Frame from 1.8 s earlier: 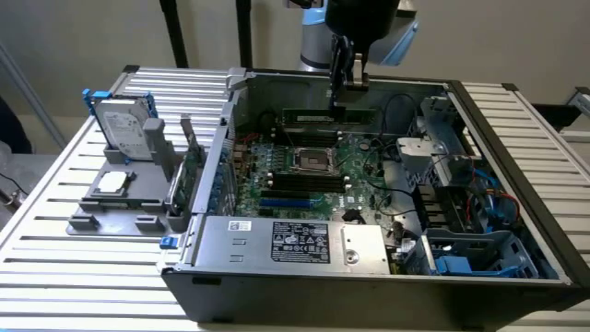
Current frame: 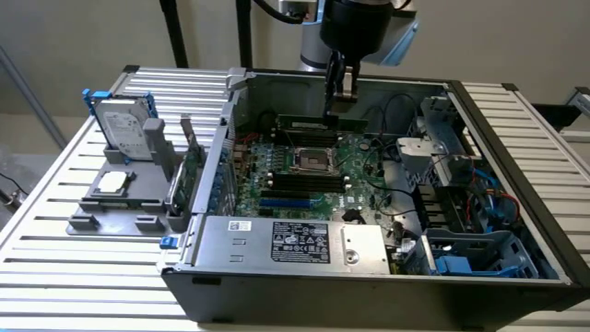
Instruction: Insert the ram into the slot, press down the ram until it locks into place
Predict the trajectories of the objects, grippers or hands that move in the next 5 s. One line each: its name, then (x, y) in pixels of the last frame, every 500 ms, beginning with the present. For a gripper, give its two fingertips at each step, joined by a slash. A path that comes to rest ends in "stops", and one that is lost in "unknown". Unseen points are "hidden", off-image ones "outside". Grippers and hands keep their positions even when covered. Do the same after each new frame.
green RAM stick: (323, 124) (322, 128) (320, 133) (319, 137) (318, 142) (317, 146) (315, 150) (314, 154) (313, 158) (312, 162) (311, 166)
gripper: (332, 112)/(332, 113) (331, 117)/(331, 118) (329, 121)/(329, 122) (328, 126)/(328, 127) (327, 130)/(327, 131) (325, 134)/(325, 135) (323, 138)/(323, 139) (321, 142)/(321, 143) (319, 146)/(319, 147) (318, 150)/(318, 151) (317, 153)/(318, 154)

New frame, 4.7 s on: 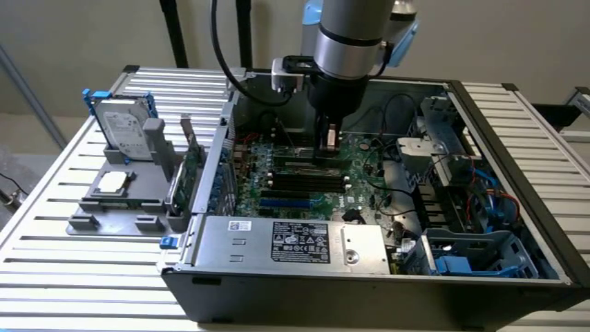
green RAM stick: (312, 163) (311, 168) (310, 171) (309, 174) (309, 176) stops
gripper: (318, 151)/(318, 152) (317, 155)/(317, 156) (316, 158)/(316, 159) (315, 161)/(315, 162) (314, 165)/(314, 166) stops

